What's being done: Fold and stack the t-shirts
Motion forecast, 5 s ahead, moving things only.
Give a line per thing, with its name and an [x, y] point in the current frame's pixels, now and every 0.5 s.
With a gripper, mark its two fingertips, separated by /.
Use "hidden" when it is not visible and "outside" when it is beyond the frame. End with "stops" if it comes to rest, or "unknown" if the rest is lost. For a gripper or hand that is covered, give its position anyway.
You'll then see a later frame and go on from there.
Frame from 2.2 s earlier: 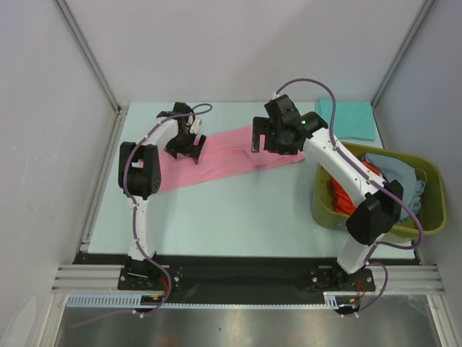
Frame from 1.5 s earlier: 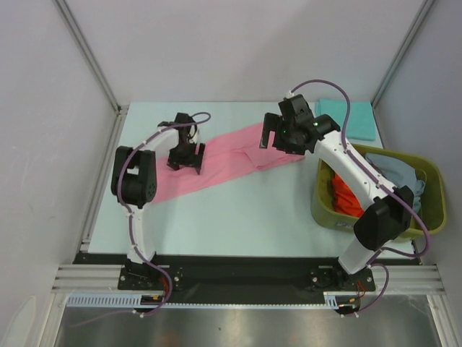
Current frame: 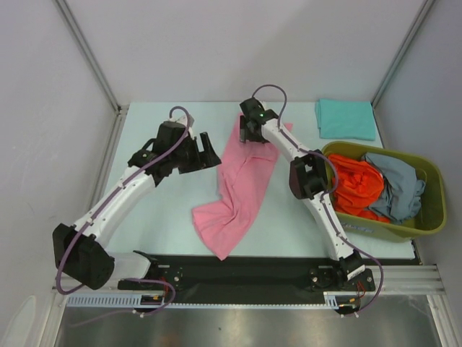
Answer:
pink t-shirt: [243, 184] [238, 181] [238, 181] [238, 181] [238, 177] [238, 172] stops
robot's left gripper: [201, 166]/[220, 161] [188, 175]/[207, 169] [189, 156]/[209, 152] [191, 166]/[210, 162] [190, 169]/[208, 166] [189, 185]/[208, 180] [192, 203]/[205, 198] [187, 211]/[198, 207] [186, 217]/[195, 215] [191, 219]/[198, 217] [194, 220]/[197, 219]
robot's right gripper: [247, 142]/[263, 142] [227, 112]/[246, 112] [228, 110]/[249, 113] [227, 155]/[247, 157] [231, 154]/[250, 155] [231, 133]/[250, 132] [232, 154]/[255, 154] [248, 228]/[263, 231] [246, 233]/[255, 237] stops

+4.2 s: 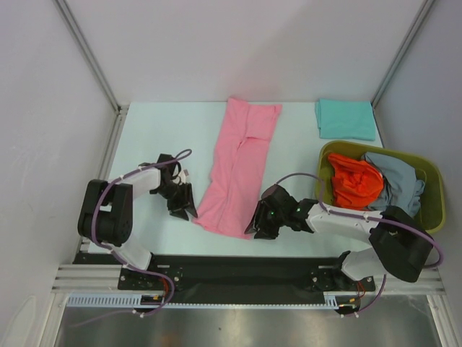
pink t-shirt: [238, 172] [238, 172] [238, 172] [239, 176] [241, 186] [242, 180] [243, 169] [243, 159] stops
robot's left gripper: [189, 219]/[197, 216] [192, 220]/[198, 217] [196, 221]/[196, 221] [200, 235]/[200, 235] [205, 250]/[205, 250] [217, 202]/[217, 202] [220, 168]/[220, 168] [219, 160]/[219, 160] stops
robot's right gripper: [246, 232]/[254, 236] [247, 232]/[256, 237] [248, 234]/[251, 236] [258, 239]/[258, 239] [273, 254]/[273, 254] [274, 205]/[274, 205] [270, 173]/[270, 173] [269, 163]/[269, 163] [270, 161]/[270, 161] [270, 154]/[270, 154] [271, 157]/[271, 157]

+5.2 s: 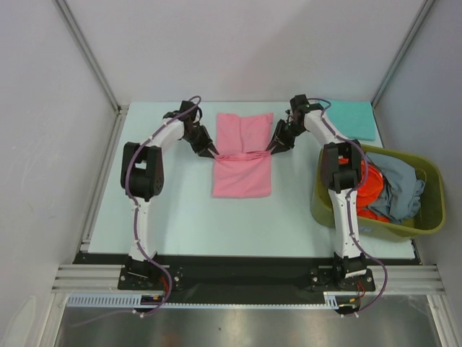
robot's left gripper: [214, 156]/[218, 154] [221, 159]/[225, 157] [230, 188]/[230, 188] [224, 192]/[225, 192] [223, 194]/[224, 193] [220, 182]/[224, 180] [232, 166]/[234, 164] [231, 155]/[233, 153] [224, 149]/[228, 146] [220, 190]/[222, 189] [215, 197]/[216, 196]
robot's right gripper: [268, 150]/[272, 153] [261, 165]/[271, 167] [251, 187]/[251, 187] [267, 198]/[267, 198] [258, 196]/[258, 196] [261, 182]/[261, 182] [250, 166]/[250, 166] [258, 153]/[258, 153] [262, 154]/[262, 154] [256, 194]/[256, 194] [276, 202]/[276, 202]

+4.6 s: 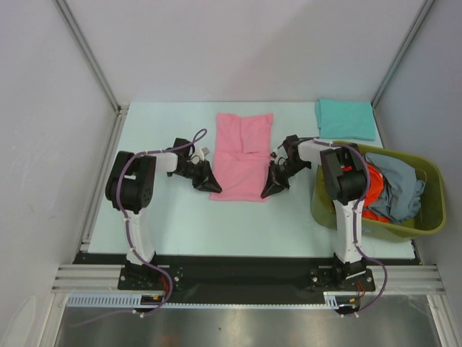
pink t-shirt: [242, 158] [242, 158] [242, 158] [242, 158] [242, 158] [242, 158] [242, 158] [242, 158] [242, 158] [240, 161] [236, 167]
robot's left gripper: [220, 192]/[221, 191] [213, 197]/[214, 196] [221, 180]/[223, 179] [222, 188]/[223, 188] [209, 186]/[219, 183] [204, 198]/[215, 193] [209, 201]/[216, 196] [210, 201]/[215, 197] [212, 200]/[214, 198] [213, 199]/[213, 199] [208, 208]/[208, 208]
robot's right gripper: [263, 197]/[263, 197] [277, 198]/[277, 198] [251, 166]/[251, 166] [231, 161]/[231, 161] [237, 150]/[245, 156] [266, 188]/[278, 194] [264, 188]/[270, 193] [262, 196]/[272, 201] [262, 197]/[271, 201] [264, 197]/[266, 198] [261, 205]/[261, 205]

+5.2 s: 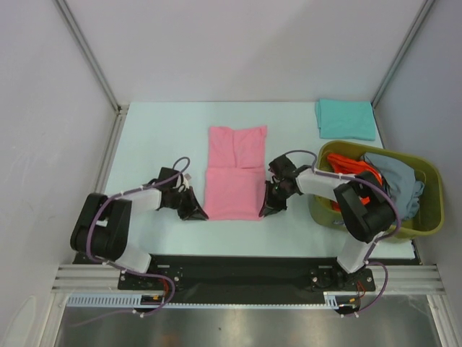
pink t-shirt: [235, 174] [238, 193] [238, 185] [236, 177] [237, 170] [238, 166] [239, 162] stops
robot's left gripper: [207, 218]/[207, 218] [206, 240]/[206, 240] [207, 219]/[207, 219] [208, 164]/[208, 164] [218, 142]/[218, 142] [221, 140]/[221, 140] [218, 139]/[218, 139] [210, 136]/[215, 133] [243, 146]/[244, 145] [239, 147]/[240, 147] [230, 135]/[231, 134]
robot's right gripper: [262, 215]/[262, 215] [266, 240]/[266, 240] [265, 210]/[265, 210] [261, 171]/[261, 171] [263, 154]/[263, 154] [266, 154]/[266, 154] [265, 145]/[266, 146] [272, 128]/[280, 134] [249, 152]/[249, 152] [254, 144]/[254, 144] [257, 129]/[257, 130]

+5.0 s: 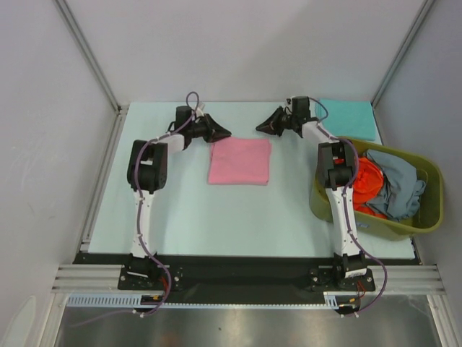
robot's left gripper: [230, 135]/[231, 134] [226, 146]/[226, 145] [236, 174]/[236, 174] [229, 177]/[229, 177] [222, 182]/[222, 182] [222, 182]/[222, 182] [222, 172]/[222, 172] [215, 172]/[216, 171] [215, 177]/[215, 176] [215, 177]/[215, 177] [213, 180]/[213, 180]
robot's right gripper: [257, 129]/[257, 129] [246, 156]/[249, 158] [257, 172]/[257, 172] [240, 178]/[240, 178] [257, 183]/[257, 183] [258, 177]/[258, 177] [240, 184]/[240, 184] [257, 145]/[272, 150] [261, 142]/[277, 148] [260, 146]/[274, 151] [256, 150]/[262, 152]

